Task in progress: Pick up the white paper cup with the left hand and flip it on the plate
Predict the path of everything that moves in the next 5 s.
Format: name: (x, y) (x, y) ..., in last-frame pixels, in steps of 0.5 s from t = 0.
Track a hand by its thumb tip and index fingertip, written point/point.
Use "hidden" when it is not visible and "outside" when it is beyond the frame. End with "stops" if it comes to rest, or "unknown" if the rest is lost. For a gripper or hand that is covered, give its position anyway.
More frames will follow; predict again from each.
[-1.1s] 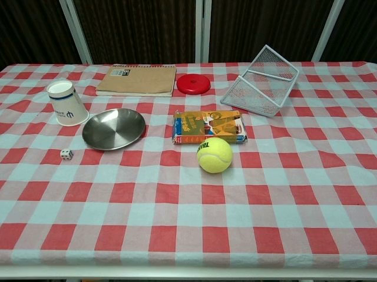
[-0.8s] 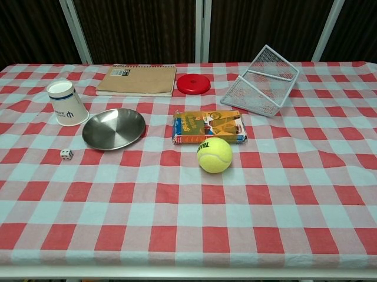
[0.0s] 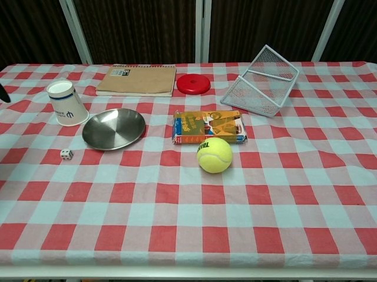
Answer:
white paper cup: (68, 103) (68, 103) (68, 103) (68, 103) (68, 103) (68, 103) (68, 103) (68, 103) (68, 103) (68, 100) (93, 99)
small white die: (67, 155) (67, 155) (67, 155) (69, 148) (89, 127) (105, 125) (111, 129) stops
left robot hand: (0, 129)/(9, 101) (51, 150)/(63, 129) (67, 159)/(73, 146) (69, 153)/(72, 141) (89, 132)/(92, 121) (90, 123)/(93, 107) (60, 111)/(65, 82) (51, 103)/(49, 71) (69, 103)/(67, 80) (67, 97)/(62, 79) (91, 96)/(90, 75)

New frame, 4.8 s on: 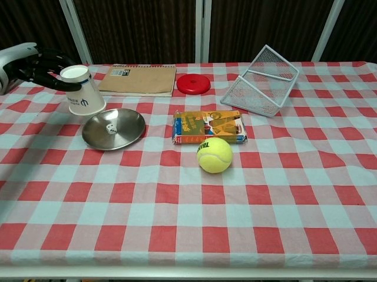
white paper cup: (83, 90) (109, 111) (108, 112) (114, 115) (113, 115) (101, 106) (107, 113) (113, 118) (114, 118) (110, 116) (94, 102)
small white die: (111, 129) hidden hidden hidden hidden hidden hidden hidden hidden hidden (103, 118)
left robot hand: (80, 87)/(78, 67) (107, 109)/(108, 88) (108, 110)/(108, 89) (113, 114)/(115, 92) (111, 115)/(113, 92) (101, 105)/(100, 83) (105, 112)/(107, 90) (111, 117)/(113, 94) (112, 118)/(114, 95) (108, 115)/(109, 92) (93, 100)/(91, 78)

